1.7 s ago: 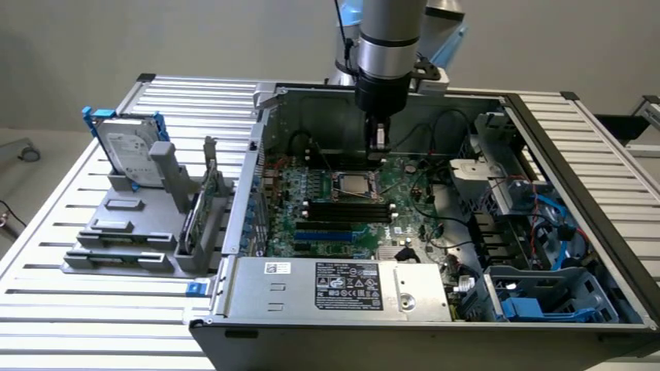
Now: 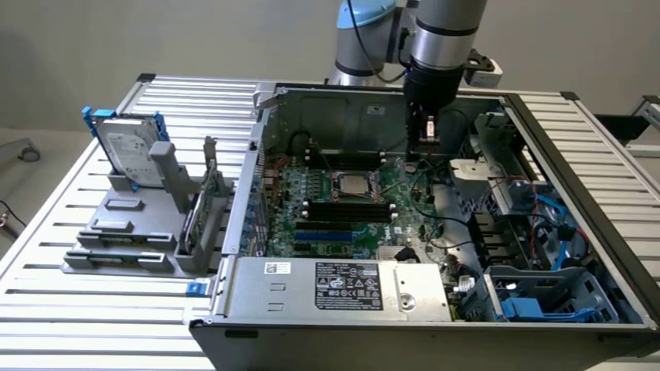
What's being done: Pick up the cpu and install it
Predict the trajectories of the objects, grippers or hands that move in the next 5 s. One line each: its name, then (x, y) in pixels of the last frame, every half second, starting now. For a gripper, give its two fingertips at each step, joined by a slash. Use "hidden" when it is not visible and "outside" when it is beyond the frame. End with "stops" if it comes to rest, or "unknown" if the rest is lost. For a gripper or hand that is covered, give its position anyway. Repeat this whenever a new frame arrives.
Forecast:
metal CPU socket load plate: (392, 178) (392, 178) (392, 178) (392, 178) (391, 177) (390, 176) (389, 176) (387, 175) (383, 173) (379, 172) (375, 172)
gripper: (411, 160)/(411, 160) (415, 161)/(415, 160) (414, 164)/(414, 164) (414, 168)/(414, 168) (412, 171)/(412, 170) (410, 170)/(410, 170) (409, 168)/(409, 168) (405, 168)/(405, 168) (399, 169)/(399, 169) (392, 169)/(392, 169) (385, 170)/(385, 169)

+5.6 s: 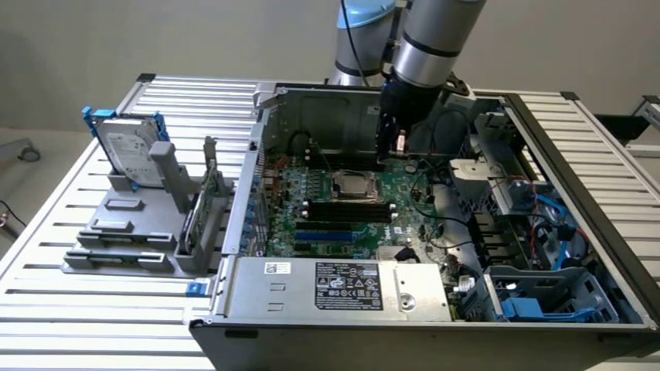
metal CPU socket load plate: (372, 172) (371, 173) (369, 173) (365, 174) (361, 176) (358, 179) (356, 180) stops
gripper: (378, 170)/(378, 170) (373, 171)/(373, 170) (368, 172)/(368, 171) (362, 173)/(362, 173) (351, 175)/(351, 175) (344, 177)/(344, 176) (341, 177)/(341, 176) stops

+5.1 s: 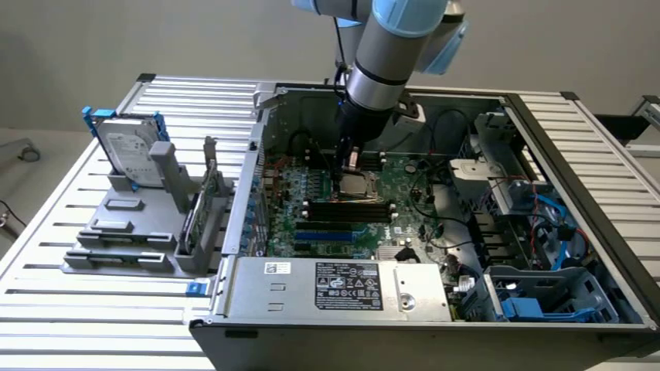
gripper: (336, 179)/(336, 179) (336, 180)/(336, 180) (335, 181)/(335, 181) (335, 182)/(335, 182) (335, 183)/(335, 183) (335, 184)/(335, 184) (335, 183)/(335, 183) (334, 181)/(334, 181) (332, 179)/(332, 178) (328, 177)/(328, 176) (322, 174)/(322, 174)

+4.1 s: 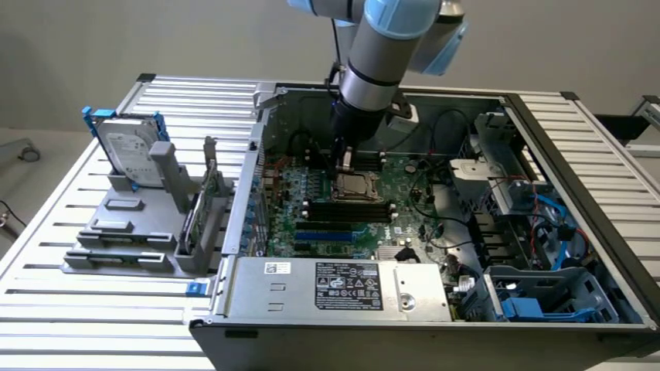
gripper: (331, 178)/(331, 178) (327, 176)/(327, 176) (321, 174)/(321, 174) (313, 172)/(313, 171) (308, 170)/(308, 170) (307, 168)/(307, 168) (307, 166)/(307, 166) (307, 164)/(307, 164) (308, 161)/(308, 161) (308, 158)/(308, 158) (309, 156)/(309, 156)

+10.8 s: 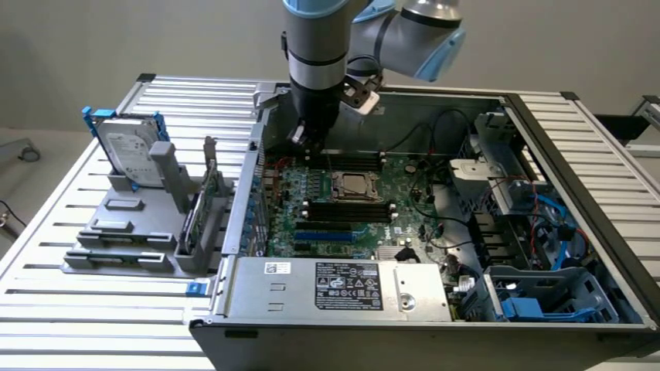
thin metal socket lever: (328, 155) (332, 156) (336, 157) (341, 159) (345, 160) stops
gripper: (318, 149)/(318, 149) (322, 149)/(322, 149) (326, 150)/(327, 149) (329, 152)/(329, 151) (329, 155)/(329, 155) (330, 159)/(331, 158) (332, 162)/(333, 161) stops

